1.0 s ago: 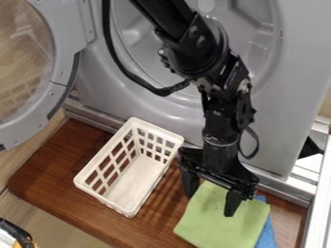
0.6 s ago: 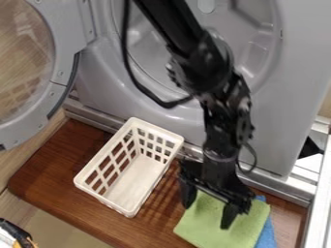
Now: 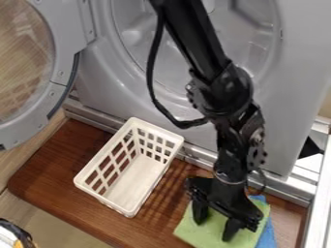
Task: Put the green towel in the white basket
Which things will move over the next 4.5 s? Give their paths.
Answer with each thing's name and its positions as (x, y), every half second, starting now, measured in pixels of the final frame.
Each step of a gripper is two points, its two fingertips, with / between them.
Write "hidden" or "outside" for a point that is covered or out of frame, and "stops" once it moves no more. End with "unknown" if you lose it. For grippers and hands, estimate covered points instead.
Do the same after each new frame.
green towel: (223, 221) (219, 219) (209, 217) (199, 215) (186, 195) (166, 157) (142, 152) (137, 166) (136, 165) (135, 163)
blue towel: (236, 227) (235, 227) (233, 228) (230, 228) stops
black robot gripper: (199, 224)/(226, 240) (202, 230)/(212, 236) (195, 223)/(205, 227) (187, 215)/(197, 219) (174, 192)/(183, 195) (152, 154)/(161, 157) (130, 154)/(139, 156) (127, 171)/(138, 174) (117, 166)/(140, 169) (107, 161)/(142, 165)

